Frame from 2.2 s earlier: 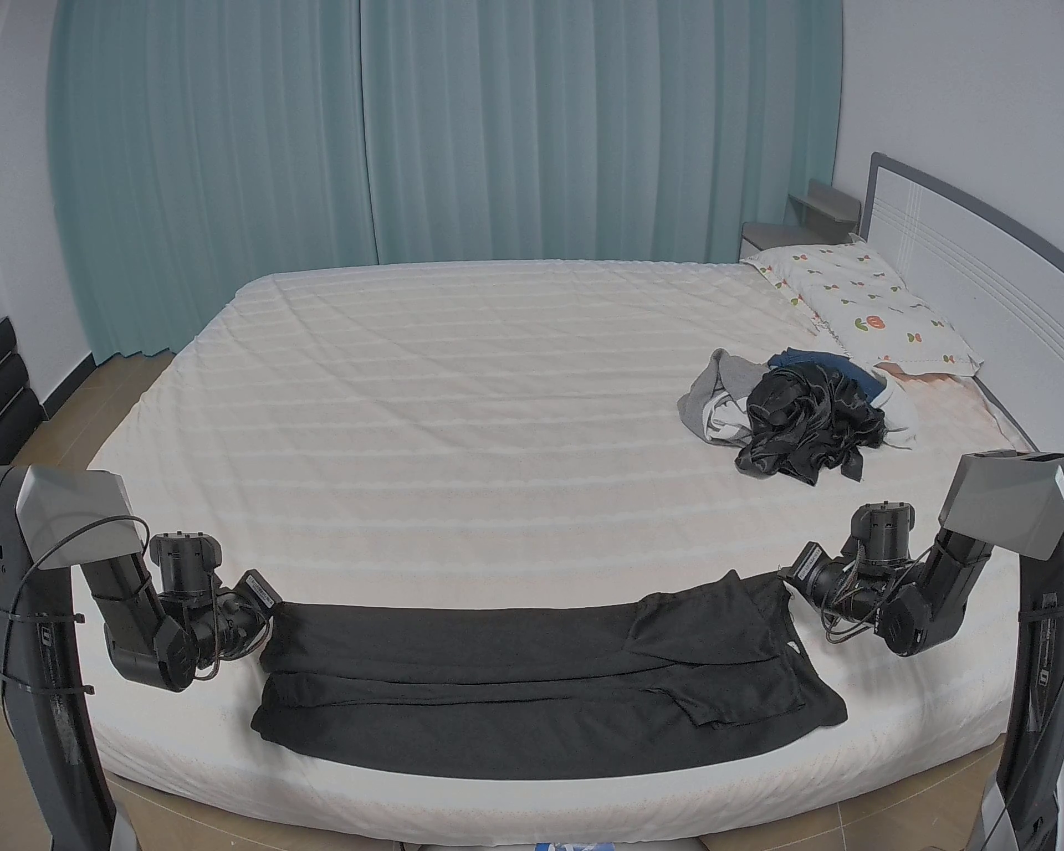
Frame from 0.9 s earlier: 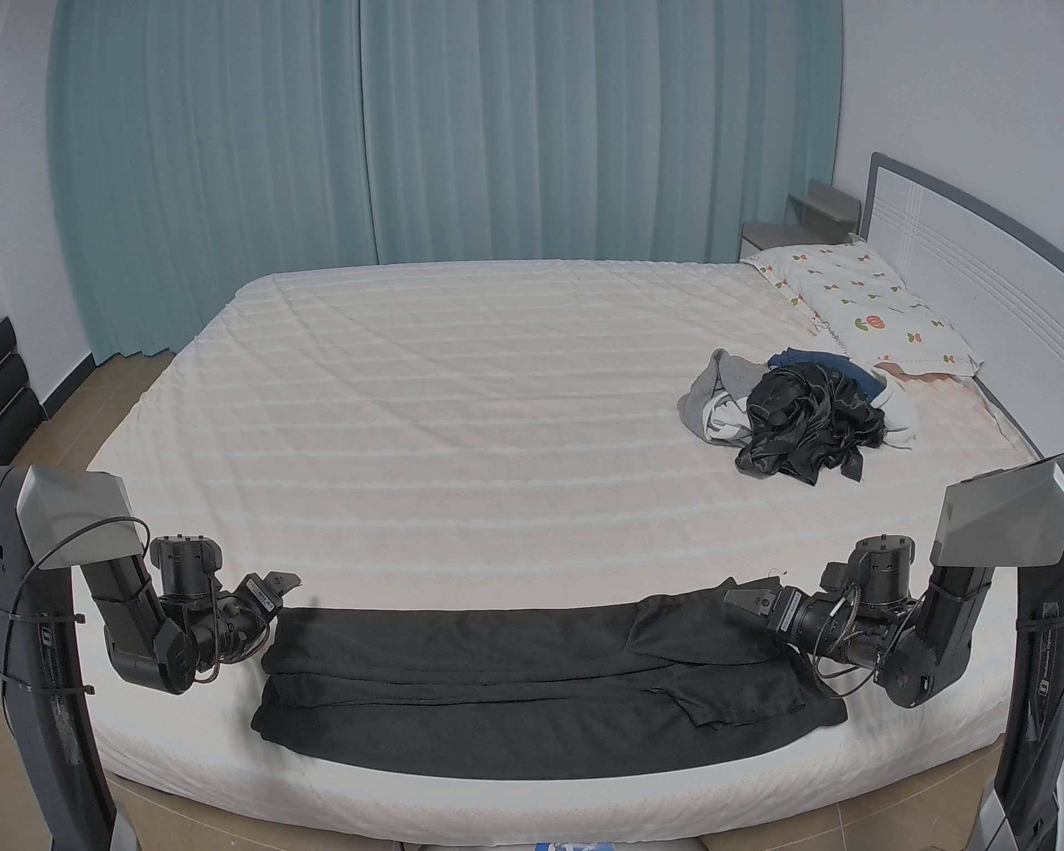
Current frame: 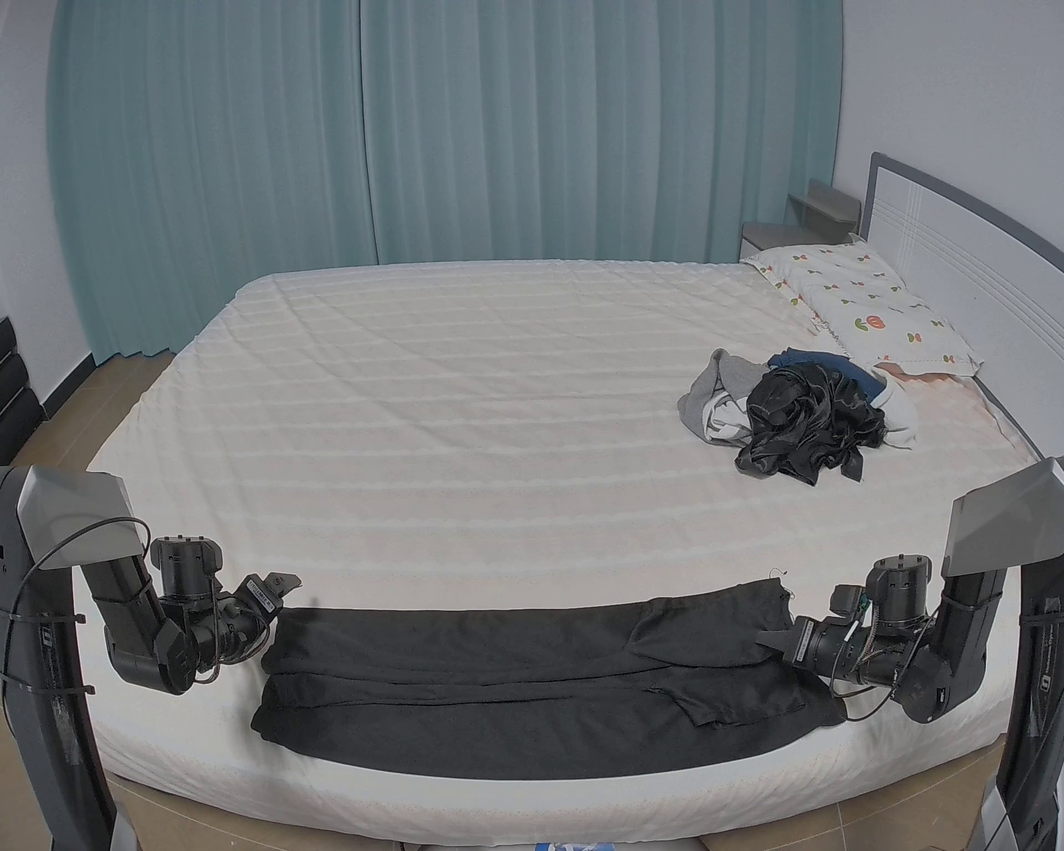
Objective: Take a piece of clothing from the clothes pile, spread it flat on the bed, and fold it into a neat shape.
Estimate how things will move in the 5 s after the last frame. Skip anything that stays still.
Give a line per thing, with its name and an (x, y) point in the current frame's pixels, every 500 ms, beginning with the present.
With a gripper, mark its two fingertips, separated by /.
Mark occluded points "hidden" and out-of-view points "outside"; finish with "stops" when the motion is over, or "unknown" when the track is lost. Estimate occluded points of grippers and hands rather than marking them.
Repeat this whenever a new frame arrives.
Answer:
robot's left gripper: (259, 627)/(297, 580) (259, 627)/(297, 580) (249, 627)/(287, 580) (252, 647)/(300, 612) (273, 684)/(335, 669) (248, 680)/(313, 669) (257, 680)/(324, 673) (280, 692)/(346, 686) (297, 682)/(307, 680) (288, 653)/(291, 652) (286, 658)/(294, 655)
robot's right gripper: (764, 632)/(766, 632) (753, 619)/(790, 634) (741, 606)/(789, 629) (737, 607)/(787, 629) stops

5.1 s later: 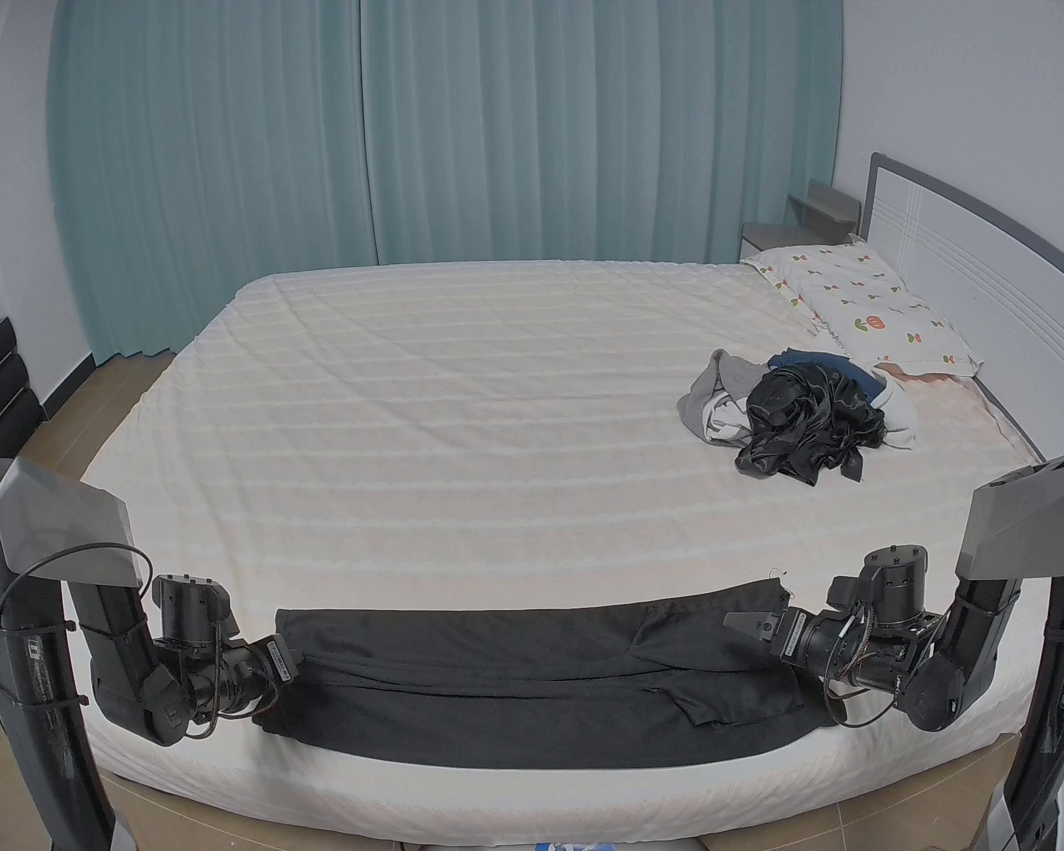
robot's left gripper: (276, 662)/(304, 651) (260, 683)/(322, 678) (262, 703)/(300, 705) (264, 726)/(267, 726) (231, 715)/(281, 723) (228, 672)/(284, 656) (272, 680)/(331, 662) (277, 699)/(343, 687) (283, 708)/(349, 696) (298, 694)/(314, 691) (295, 671)/(298, 669)

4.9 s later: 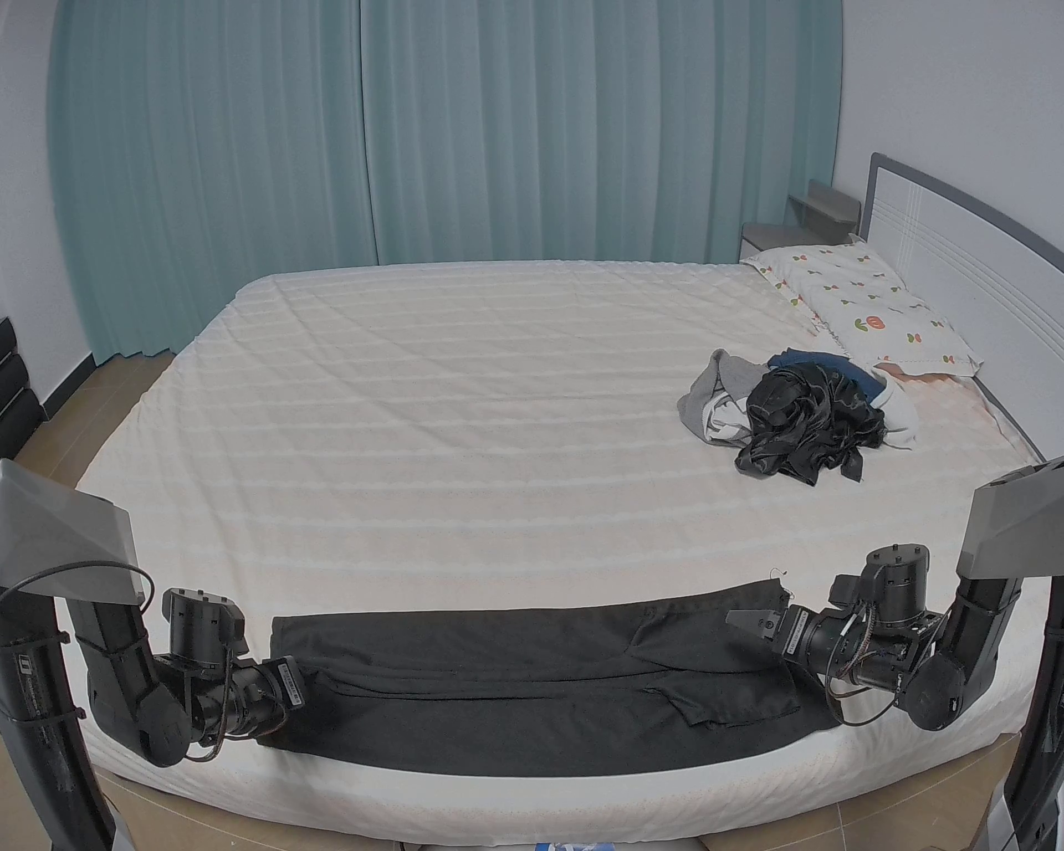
black garment: (559, 681) (559, 681) (559, 681) (559, 681) (559, 681) (557, 671) (555, 657) stops
robot's left gripper: (295, 675)/(299, 674) (287, 663)/(290, 661) (284, 664)/(287, 663) (262, 674)/(307, 654) (252, 650)/(306, 619) (268, 659)/(313, 619) (270, 658)/(314, 617) (270, 659)/(314, 618) (269, 659)/(314, 618) (268, 657)/(312, 616) (264, 653)/(307, 611)
robot's right gripper: (733, 610)/(783, 631) (733, 610)/(783, 631) (733, 611)/(783, 632) (730, 615)/(781, 635) (729, 610)/(775, 643) (718, 655)/(757, 704) (713, 644)/(751, 694) (725, 655)/(742, 678) (738, 674)/(740, 677) (748, 679)/(750, 682) (729, 672)/(769, 709)

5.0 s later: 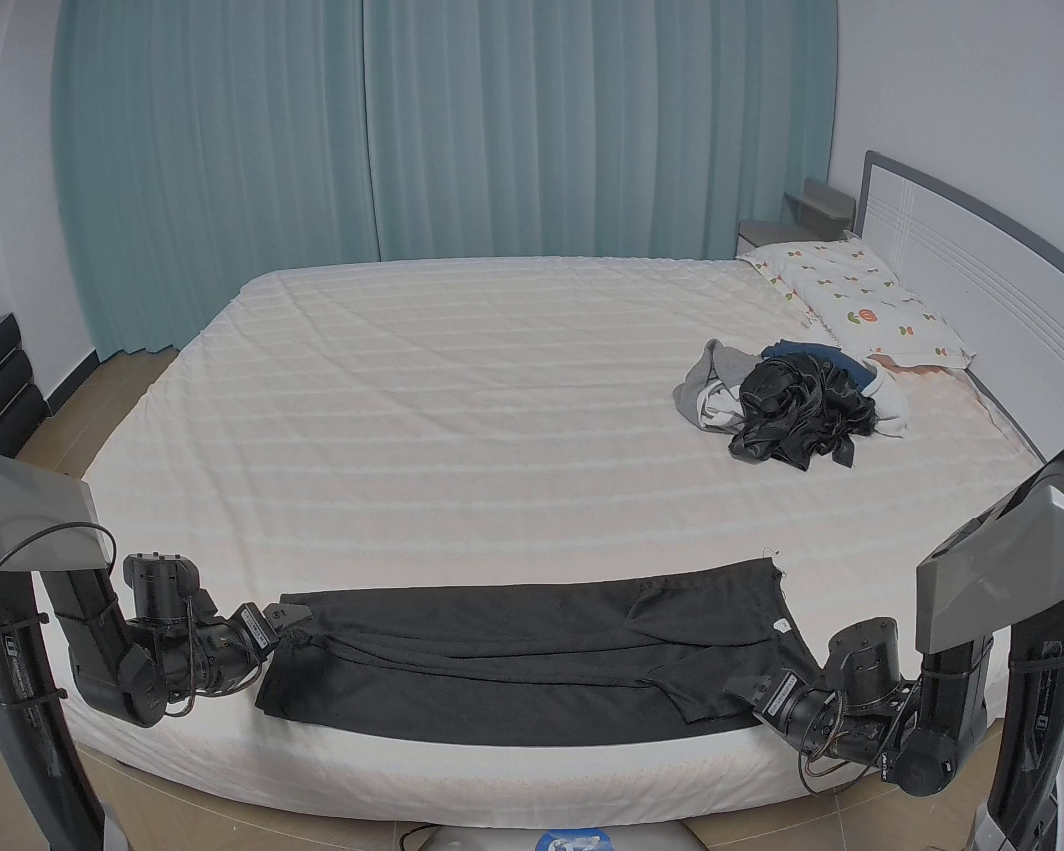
black garment: (555, 657) (555, 658) (557, 680) (557, 680) (557, 680) (557, 679) (557, 678) (552, 670) (546, 662) (538, 655) (516, 658)
robot's left gripper: (264, 653)/(307, 611) (253, 640)/(293, 593) (265, 644)/(315, 618) (271, 658)/(326, 645) (272, 661)/(329, 655) (297, 662)/(305, 661) (290, 659)/(296, 659) (287, 640)/(293, 638) (292, 628)/(298, 625) (314, 619)/(321, 617) (365, 622)/(374, 620)
robot's right gripper: (729, 672)/(769, 709) (760, 623)/(798, 671) (759, 622)/(797, 670) (753, 633)/(793, 679) (752, 634)/(791, 681) (750, 635)/(789, 681) (751, 635)/(791, 681) (753, 632)/(792, 678) (754, 627)/(792, 674) (759, 622)/(796, 670) (760, 620)/(797, 668)

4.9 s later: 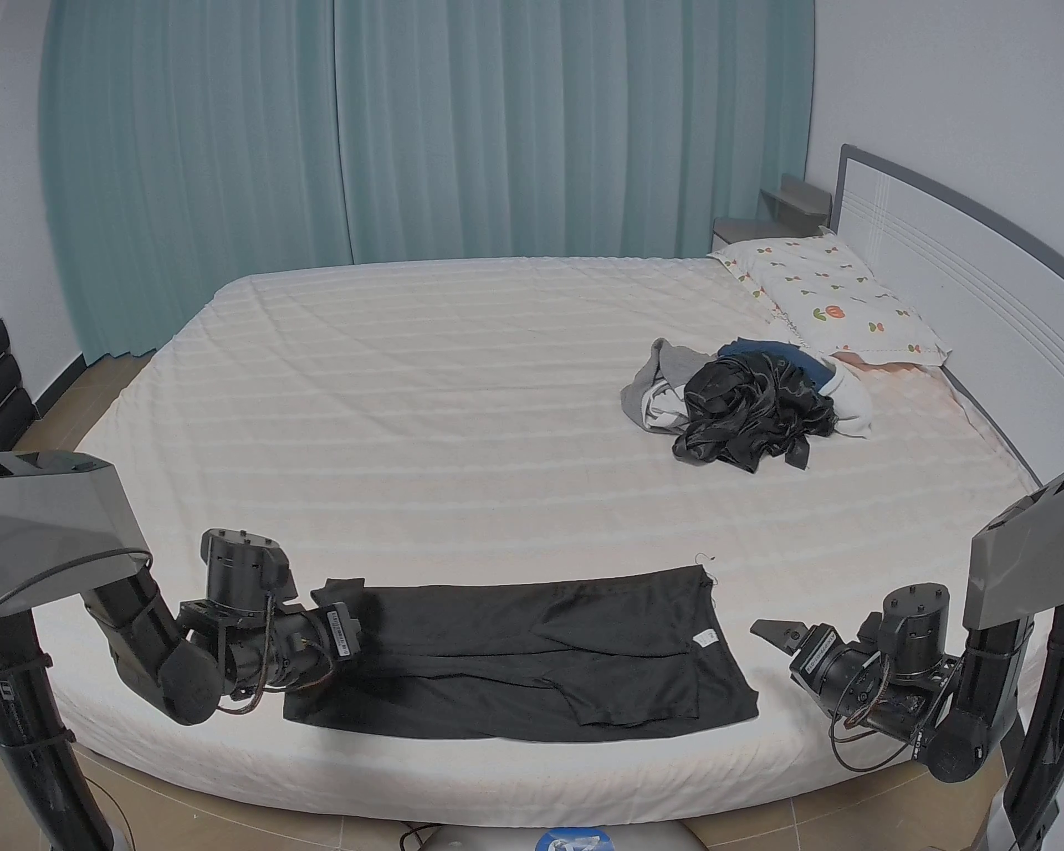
black garment: (524, 657) (485, 661) (437, 658) (431, 664) (426, 668) (427, 645) (441, 642) (487, 645) (534, 649) (580, 653) (583, 653)
robot's left gripper: (352, 624)/(361, 621) (433, 601)/(443, 599) (500, 589)/(511, 586) (475, 621)/(551, 591) (436, 653)/(509, 610) (363, 666)/(413, 609) (316, 643)/(351, 577) (296, 637)/(325, 572) (301, 654)/(331, 591) stops
robot's right gripper: (760, 620)/(797, 668) (759, 620)/(797, 668) (758, 620)/(795, 668) (757, 621)/(795, 668) (757, 623)/(795, 670) (744, 633)/(787, 673) (676, 616)/(728, 640) (656, 638)/(708, 658) (666, 648)/(721, 663) (684, 650)/(726, 661) (723, 671)/(726, 672)

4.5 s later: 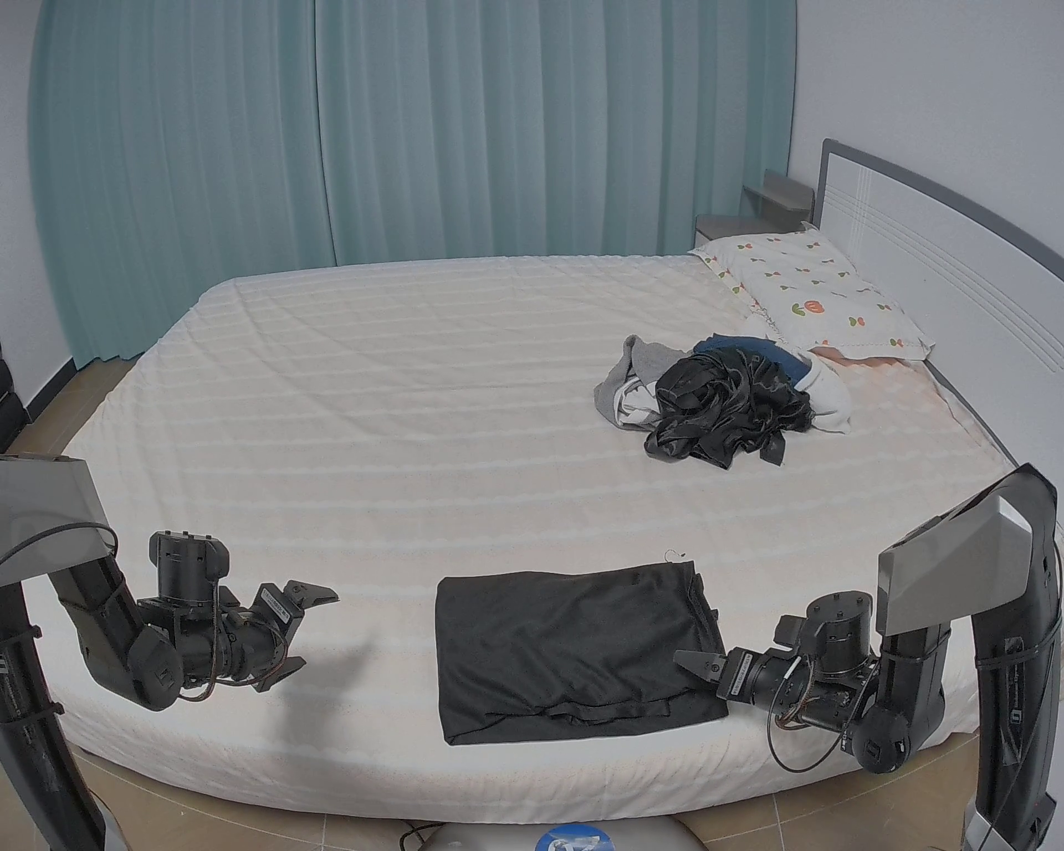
black garment: (580, 653) (583, 653) (585, 653) (587, 664) (589, 675) (591, 679) (592, 678) (592, 674) (592, 668) (587, 653) (588, 652)
robot's right gripper: (684, 650)/(726, 661) (723, 671)/(726, 672) (727, 682)/(739, 682) (719, 604)/(770, 617) (685, 580)/(729, 608) (704, 594)/(707, 596) (714, 576)/(717, 578) (703, 566)/(744, 599) (712, 642)/(758, 658) (723, 663)/(738, 667) (741, 673)/(745, 674)

